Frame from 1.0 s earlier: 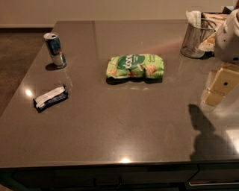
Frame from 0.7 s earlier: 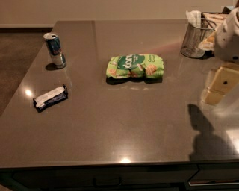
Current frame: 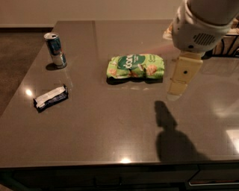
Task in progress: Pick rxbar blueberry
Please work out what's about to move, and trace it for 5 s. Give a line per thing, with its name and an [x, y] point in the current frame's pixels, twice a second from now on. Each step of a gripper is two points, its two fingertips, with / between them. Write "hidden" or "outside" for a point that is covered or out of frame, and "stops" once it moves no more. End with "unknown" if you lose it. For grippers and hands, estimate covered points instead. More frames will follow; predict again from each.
blue and white snack bar: [51, 98] [51, 98] [51, 98] [51, 98] [51, 98] [51, 98] [51, 98] [52, 98] [52, 98] [55, 93] [63, 77]
robot gripper: [173, 98]/[172, 77] [137, 97]/[134, 76] [107, 101]/[104, 80] [82, 107]/[78, 85] [63, 115]/[59, 92] [55, 119]/[50, 95] [51, 116]/[46, 97] [50, 112]/[46, 98] [48, 107]/[46, 99] [51, 101]/[49, 94] [60, 85]/[58, 78]

